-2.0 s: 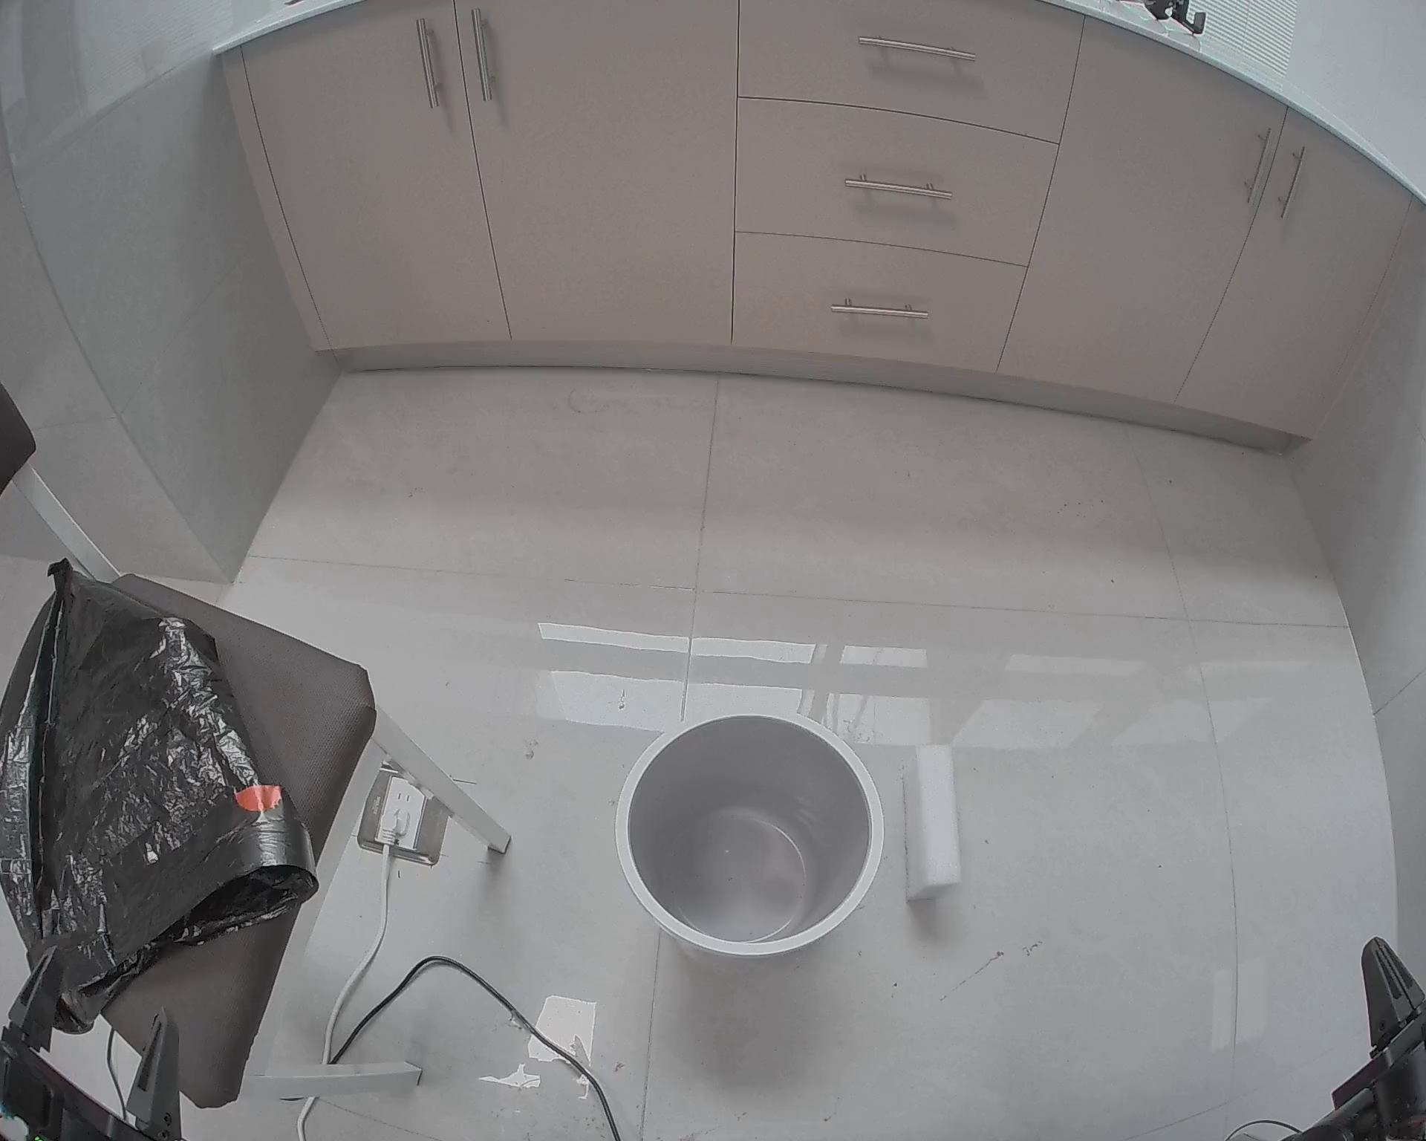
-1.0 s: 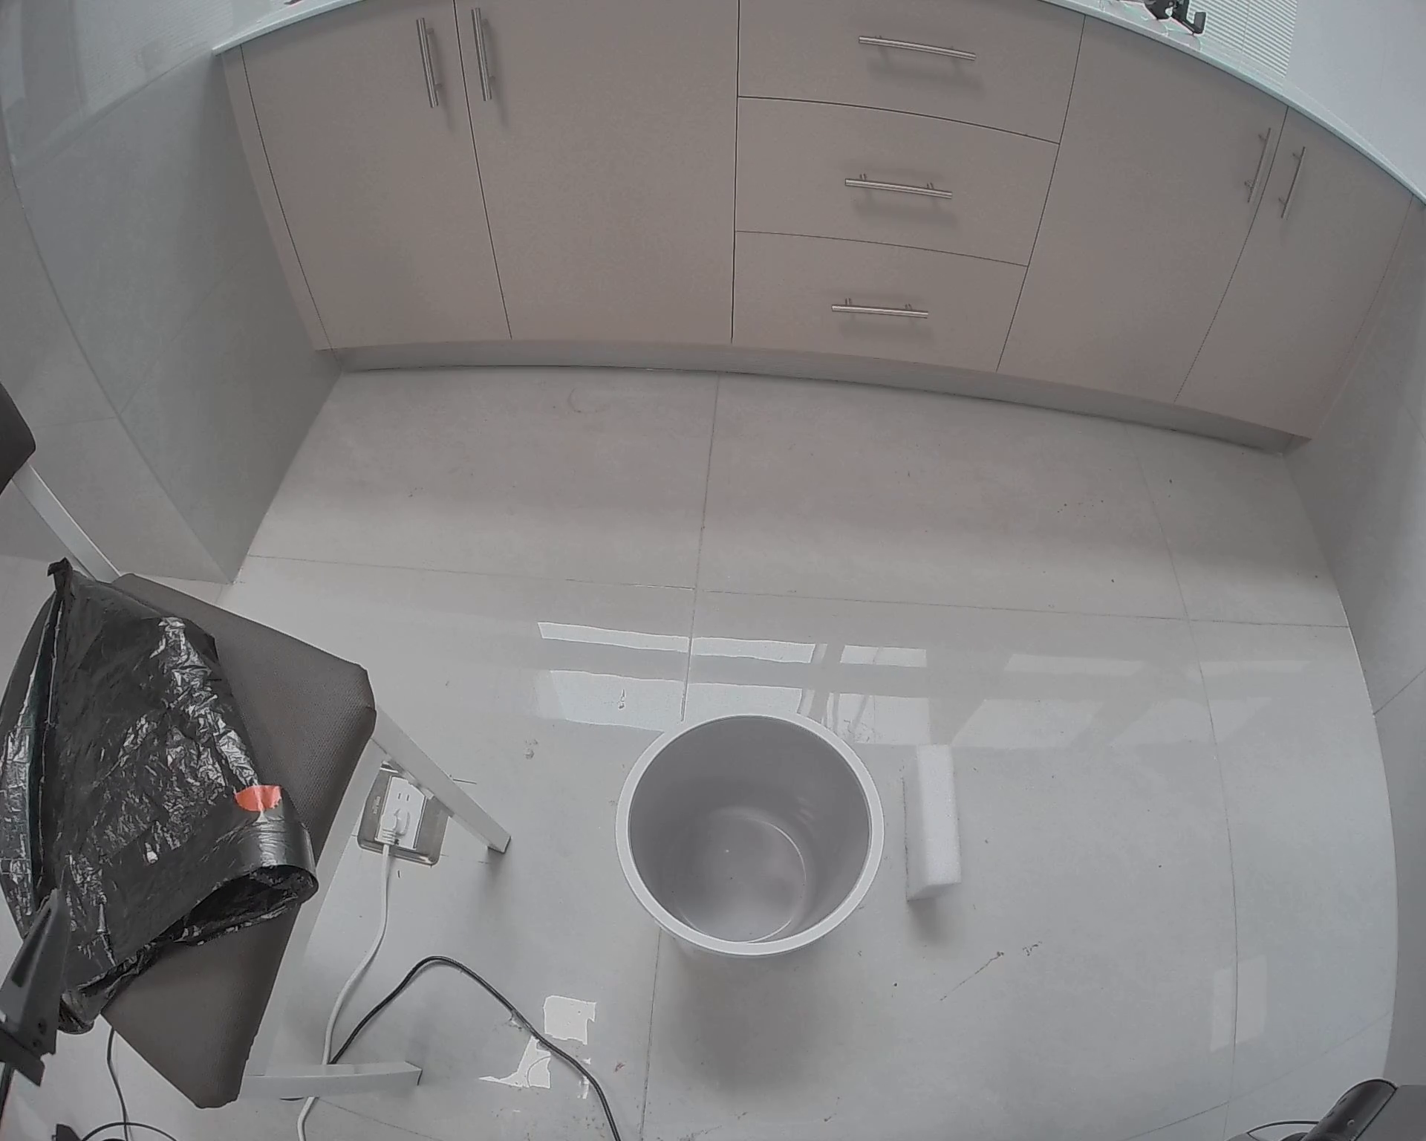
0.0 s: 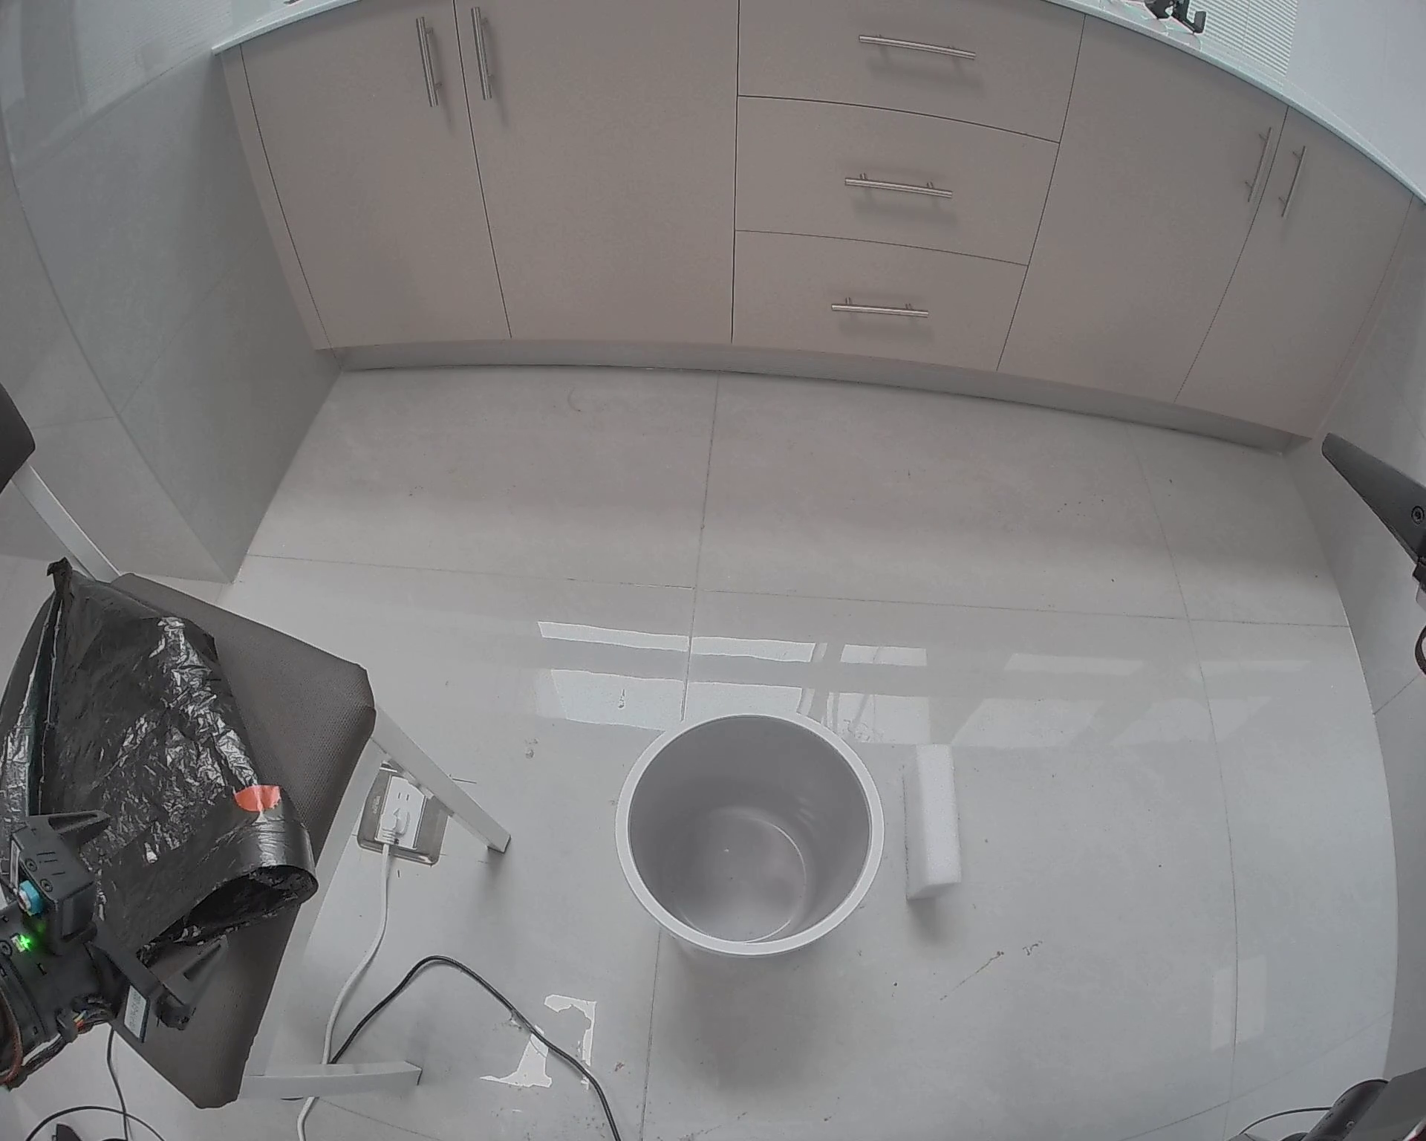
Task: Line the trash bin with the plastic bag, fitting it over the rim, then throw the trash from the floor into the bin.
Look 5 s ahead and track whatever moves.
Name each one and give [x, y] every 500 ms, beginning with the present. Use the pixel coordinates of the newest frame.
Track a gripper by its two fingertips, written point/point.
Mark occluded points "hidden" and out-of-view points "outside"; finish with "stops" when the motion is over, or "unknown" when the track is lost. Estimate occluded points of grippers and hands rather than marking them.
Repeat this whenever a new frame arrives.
black plastic bag: [138, 802] [138, 802] [138, 802] [138, 802] [139, 801] [137, 796] [131, 790] [163, 754] [328, 631] [430, 530] [503, 397]
robot's left gripper: [107, 828]/[219, 944] [138, 829]/[242, 942] [150, 819]/[252, 929] [169, 765]/[270, 865] [182, 747]/[281, 838] [194, 738]/[289, 821] [240, 767]/[244, 771] [266, 651]/[272, 651] [371, 393]/[374, 388] [410, 224]/[413, 217] [446, 138]/[449, 131]
robot's right gripper: [1331, 443]/[1332, 445] [1337, 433]/[1338, 436] [1341, 431]/[1342, 434] [1343, 434]/[1344, 437] [1344, 435]/[1345, 437] [1344, 435]/[1345, 437] [1340, 441]/[1341, 444] [1320, 475]/[1322, 477] [1240, 460]/[1251, 465] [1044, 479]/[1137, 482] [745, 711]/[894, 633]

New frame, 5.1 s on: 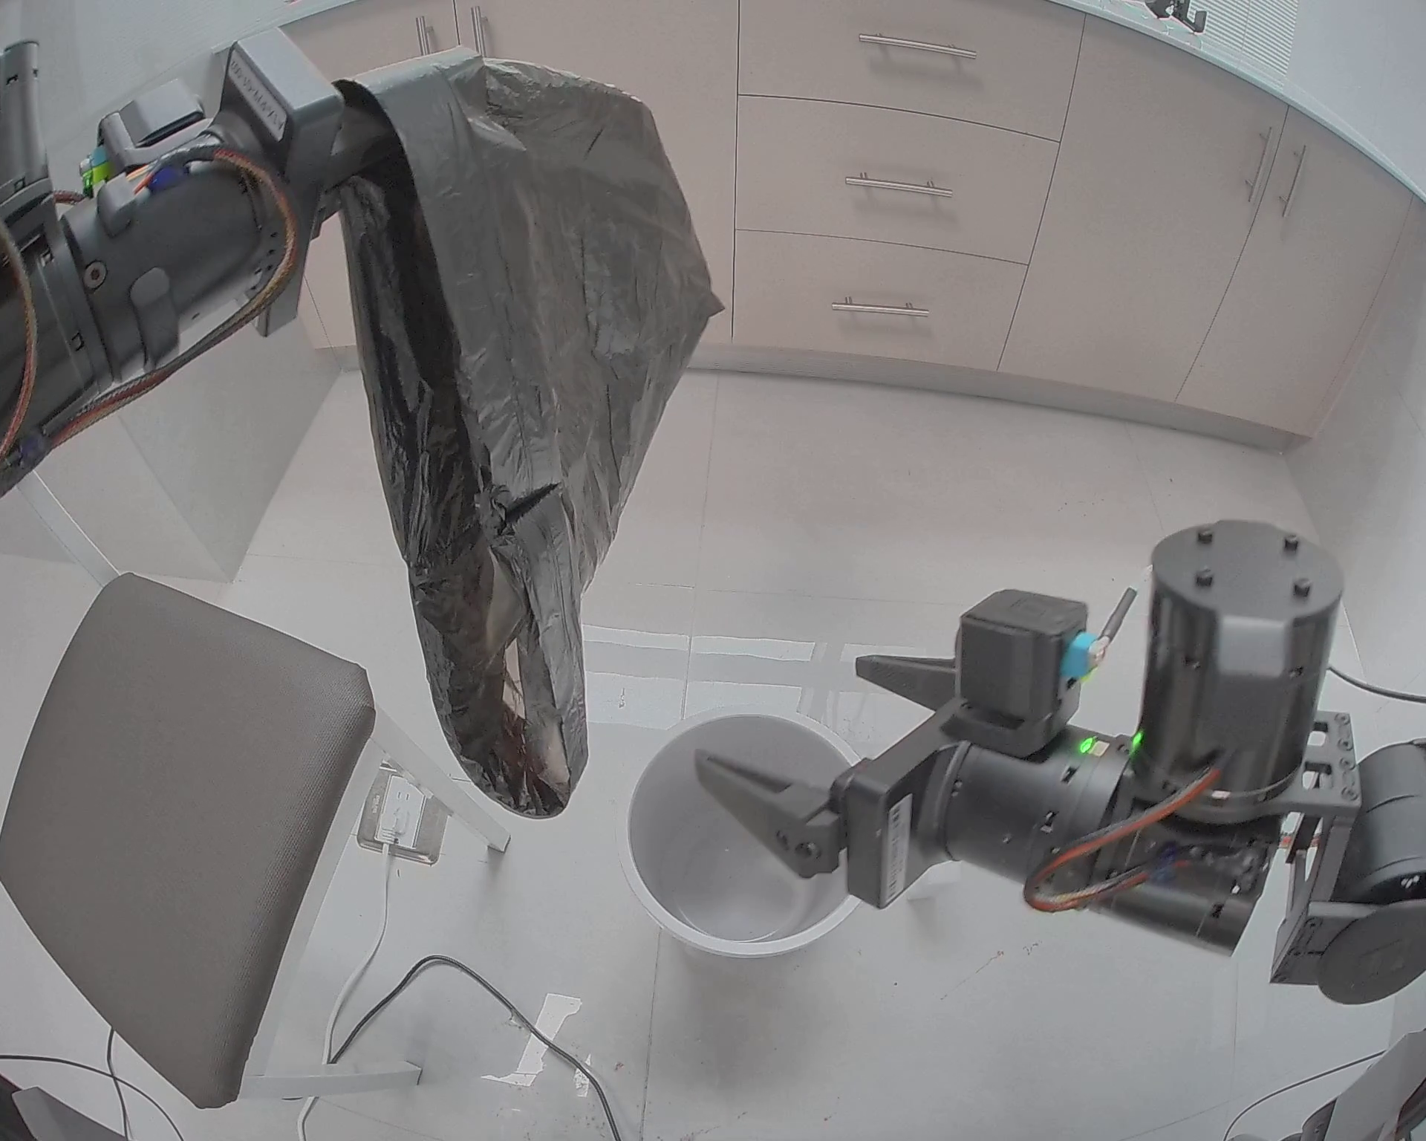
black plastic bag: [517, 368] [563, 381] [588, 401] [597, 401] [592, 408] [581, 414] [568, 417] [568, 412] [594, 433] [630, 530] [674, 700]
robot's left gripper: [456, 128]/[460, 121] [495, 138]/[499, 130] [543, 146]/[548, 138] [542, 148]/[547, 140] [533, 160]/[538, 151] [528, 155]/[533, 147] [519, 155]/[524, 147] [523, 152]/[528, 143] [520, 155]/[525, 146] [516, 254]/[521, 246] [529, 469]/[535, 464]
robot's right gripper: [711, 753]/[865, 665] [598, 813]/[761, 723] [531, 811]/[691, 738] [558, 792]/[714, 727] [602, 814]/[759, 747] [591, 792]/[746, 731] [577, 788]/[726, 734] [571, 767]/[712, 724] [670, 765]/[677, 763] [836, 751]/[842, 748] [847, 976]/[852, 973]

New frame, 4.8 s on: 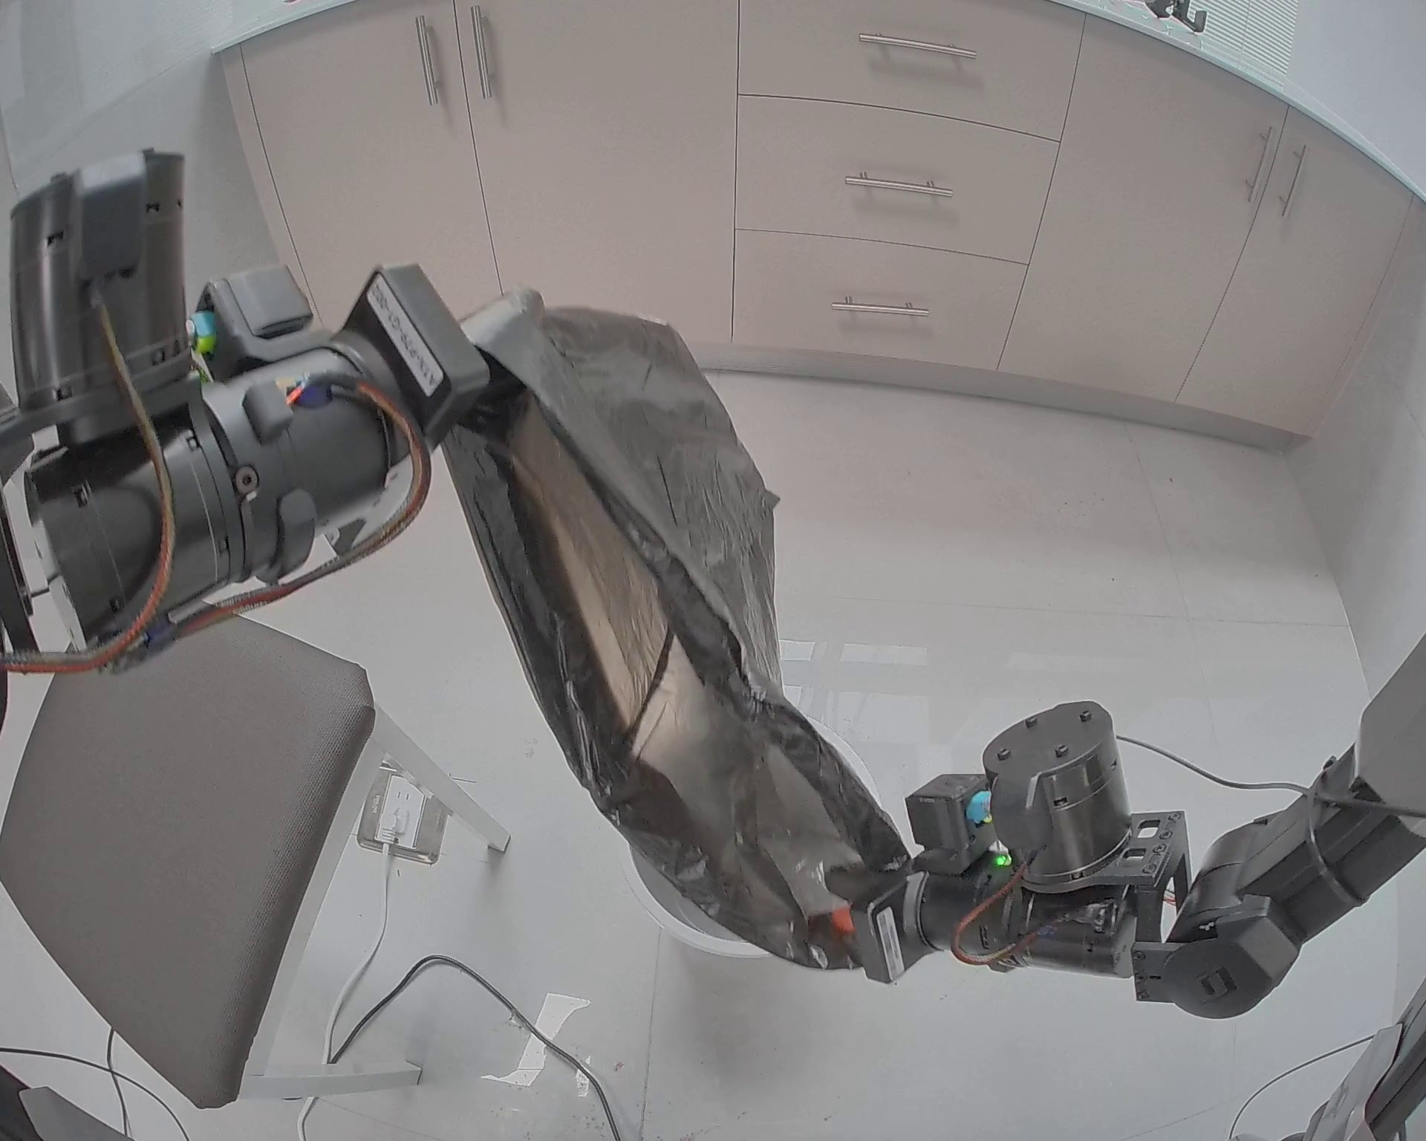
black plastic bag: [662, 631] [693, 805] [660, 876] [658, 875] [672, 837] [686, 808] [700, 784] [715, 760] [722, 760] [728, 766] [733, 777]
robot's left gripper: [520, 387]/[526, 382] [529, 603]/[534, 599] [507, 696]/[513, 693] [480, 725]/[486, 722] [531, 688]/[537, 685] [562, 646]/[567, 643] [597, 644]/[602, 641] [624, 644]/[629, 641] [635, 655]/[639, 652] [644, 678]/[649, 676] [642, 683]/[647, 680]
robot's right gripper: [833, 872]/[838, 869] [831, 1000]/[836, 997] [794, 1073]/[798, 1069] [777, 1098]/[782, 1095] [779, 969]/[783, 967] [779, 890]/[783, 888] [777, 836]/[781, 835] [770, 794]/[774, 793] [772, 782]/[776, 782] [775, 791]/[778, 790] [784, 777]/[788, 777]

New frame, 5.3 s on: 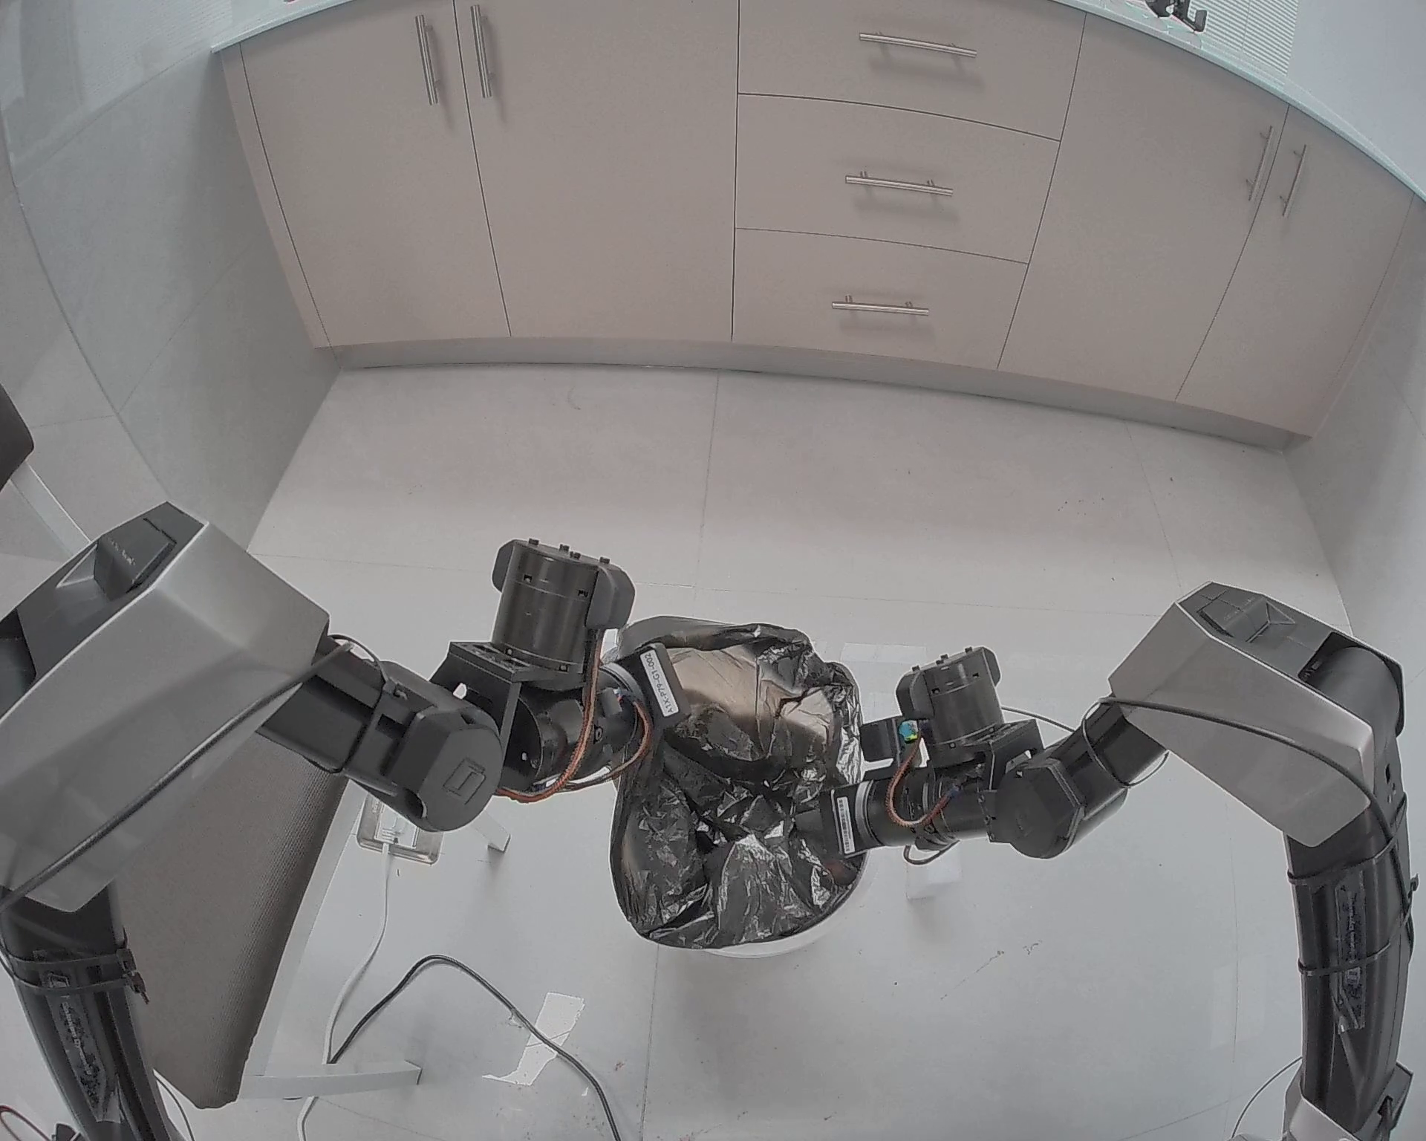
black plastic bag: [735, 784] [750, 820] [759, 831] [769, 836] [782, 845] [784, 849] [784, 849] [784, 850] [784, 850] [785, 843] [800, 838]
round gray trash bin: [749, 836] [749, 836] [754, 836] [768, 838] [781, 842] [782, 842] [782, 842] [782, 842] [782, 842] [784, 841] [795, 836]
robot's left gripper: [649, 705]/[654, 703] [668, 774]/[673, 773] [674, 770]/[679, 769] [673, 785]/[678, 783] stops
robot's right gripper: [803, 821]/[807, 820] [841, 867]/[845, 866] [840, 856]/[844, 854] [851, 863]/[855, 861] [812, 867]/[893, 833] [823, 842]/[909, 807] [847, 811]/[937, 775] [866, 775]/[960, 746] [883, 769]/[977, 742] [896, 755]/[992, 727] [917, 751]/[1012, 725]

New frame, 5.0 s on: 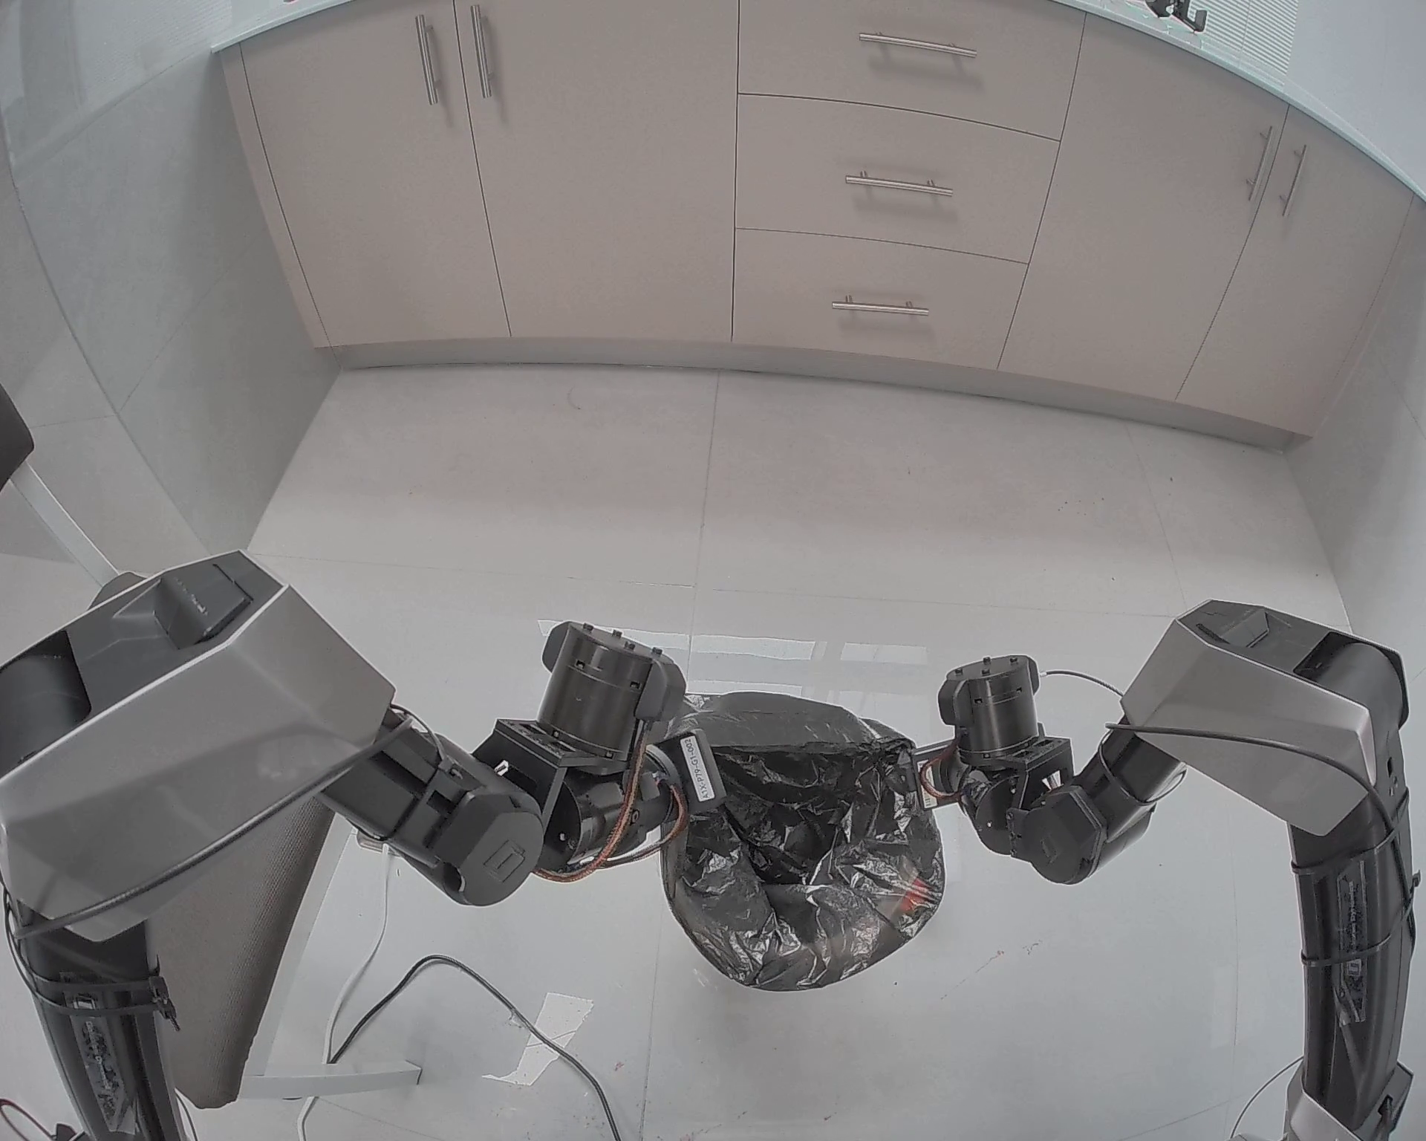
black plastic bag: [800, 838] [802, 835] [802, 833] [793, 829] [783, 826] [775, 825] stops
robot's left gripper: [681, 783]/[686, 781] [686, 789]/[691, 787] [676, 798]/[681, 797] [653, 786]/[658, 785] [632, 766]/[636, 765] [634, 761]/[639, 760] [640, 763]/[645, 762] [643, 767]/[648, 767] [601, 777]/[706, 770] [570, 732]/[675, 719] [567, 732]/[668, 723]
robot's right gripper: [917, 751]/[1012, 725] [931, 758]/[1024, 734] [906, 761]/[1007, 733] [890, 747]/[993, 721] [835, 746]/[939, 712] [785, 739]/[887, 700] [781, 707]/[880, 673] [786, 697]/[884, 664] [793, 695]/[890, 662] [805, 683]/[903, 652] [814, 679]/[907, 652]

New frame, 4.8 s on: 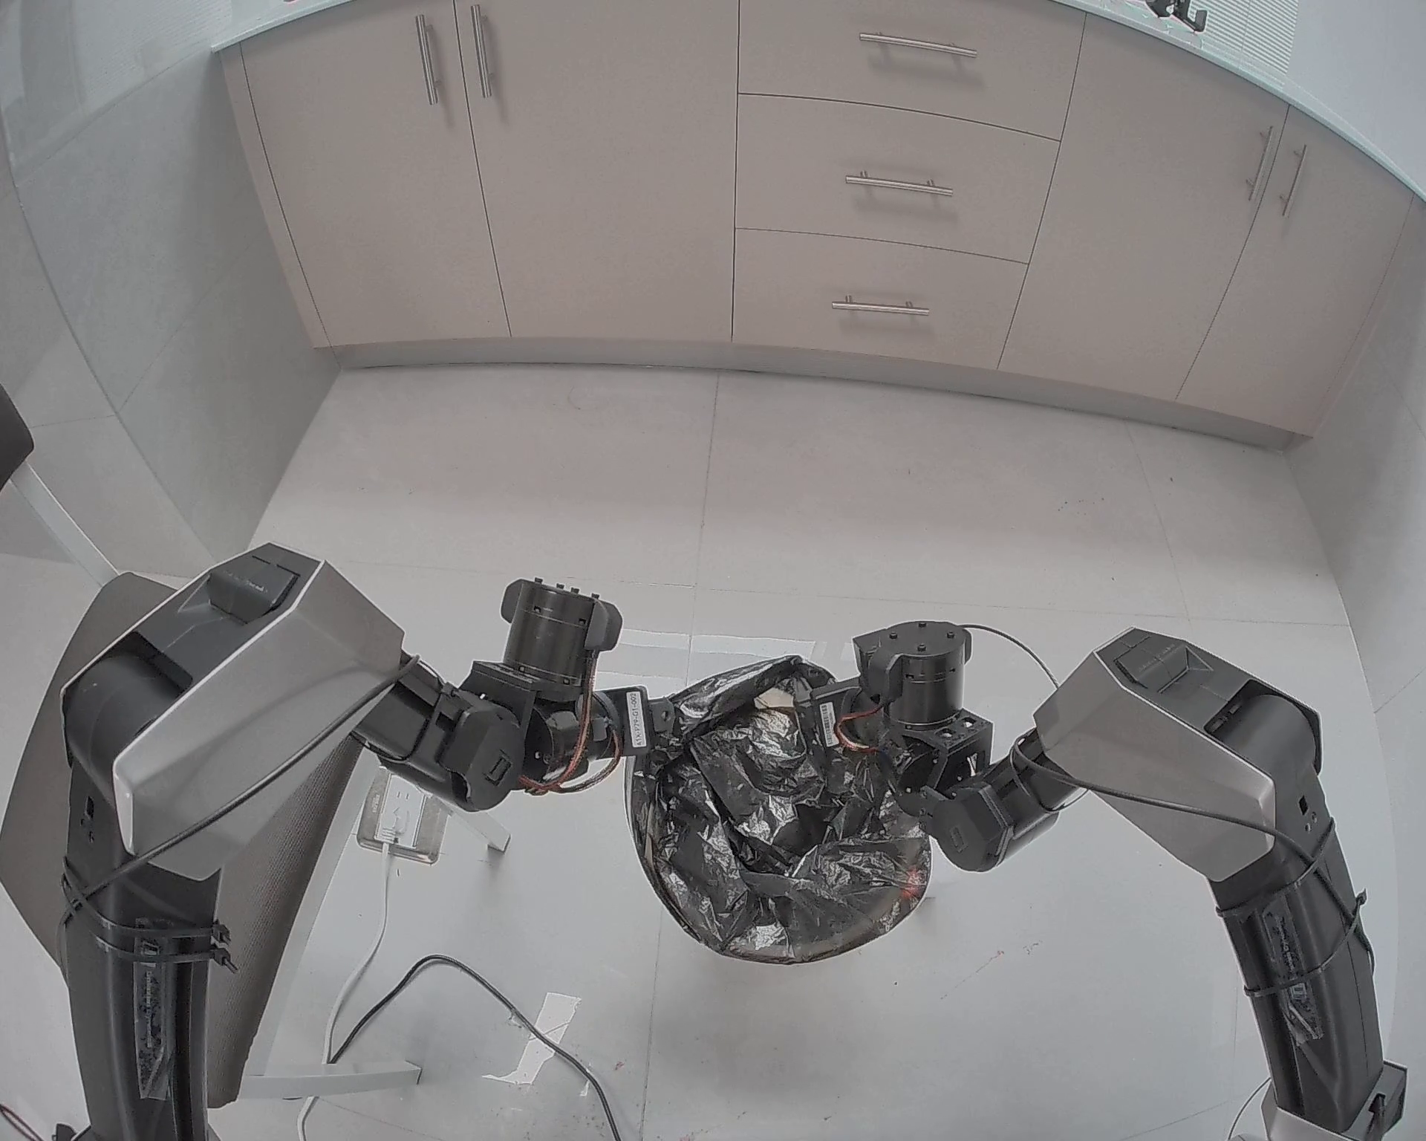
black plastic bag: [775, 813] [775, 813] [773, 818] [772, 823] [771, 825] [771, 830] [771, 834] [772, 834] [781, 834] [799, 835] [807, 832]
round gray trash bin: [771, 831] [771, 831] [771, 831] [771, 831] [771, 831] [771, 831] [771, 831] [772, 832] [781, 834] [799, 835] [807, 832]
robot's left gripper: [562, 729]/[664, 718] [573, 741]/[672, 734] [542, 744]/[638, 734] [543, 760]/[638, 751] [544, 768]/[638, 760] [545, 752]/[644, 741] [568, 753]/[676, 746] [591, 770]/[703, 764] [593, 774]/[704, 768] [597, 780]/[707, 775] [604, 791]/[714, 788]
robot's right gripper: [809, 675]/[904, 647] [818, 681]/[909, 655] [822, 679]/[912, 654] [831, 681]/[920, 657] [837, 686]/[925, 662] [845, 685]/[936, 656] [872, 772]/[965, 731] [888, 823]/[979, 777] [889, 831]/[977, 789] [922, 856]/[1007, 816] [899, 806]/[988, 769]

